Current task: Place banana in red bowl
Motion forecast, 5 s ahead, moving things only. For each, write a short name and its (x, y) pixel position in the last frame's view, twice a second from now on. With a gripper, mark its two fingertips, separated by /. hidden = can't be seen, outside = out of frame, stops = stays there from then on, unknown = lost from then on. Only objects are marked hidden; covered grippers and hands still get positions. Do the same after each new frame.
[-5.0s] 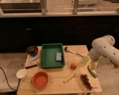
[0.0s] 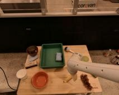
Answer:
yellow banana: (69, 78) (69, 77) (69, 77) (68, 77) (68, 76) (67, 76) (67, 76) (67, 75) (66, 75) (66, 75) (66, 74)
robot's right gripper: (74, 79)/(66, 68) (74, 80)/(65, 69) (73, 81)/(65, 70) (73, 82)/(65, 71) (73, 82)/(65, 71) (73, 83)/(65, 72) (71, 82)/(65, 74) (68, 79)/(67, 77) (69, 78)/(68, 76) (68, 76)/(67, 75) (66, 75)/(64, 73)

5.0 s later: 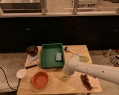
yellow banana: (66, 74) (63, 75) (60, 75) (57, 75) (54, 75) (51, 75) (49, 76) (46, 76) (43, 76) (40, 76) (37, 77)
robot's right gripper: (66, 75)/(64, 73) (62, 73)/(61, 72) (59, 73)/(57, 71) (54, 72)/(52, 71) (50, 72)/(48, 71) (47, 72)/(45, 71) (45, 72)/(43, 71) (43, 72)/(40, 72) (41, 73)/(39, 73) (39, 74)/(37, 74) (38, 75)/(35, 75)

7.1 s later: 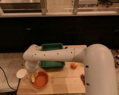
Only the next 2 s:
yellow banana: (33, 78) (33, 77) (33, 77) (35, 77) (38, 78)
robot's right gripper: (32, 77)/(30, 77) (32, 77)/(30, 77) (32, 76)/(30, 77) (36, 76)/(29, 77) (44, 77)/(29, 80)

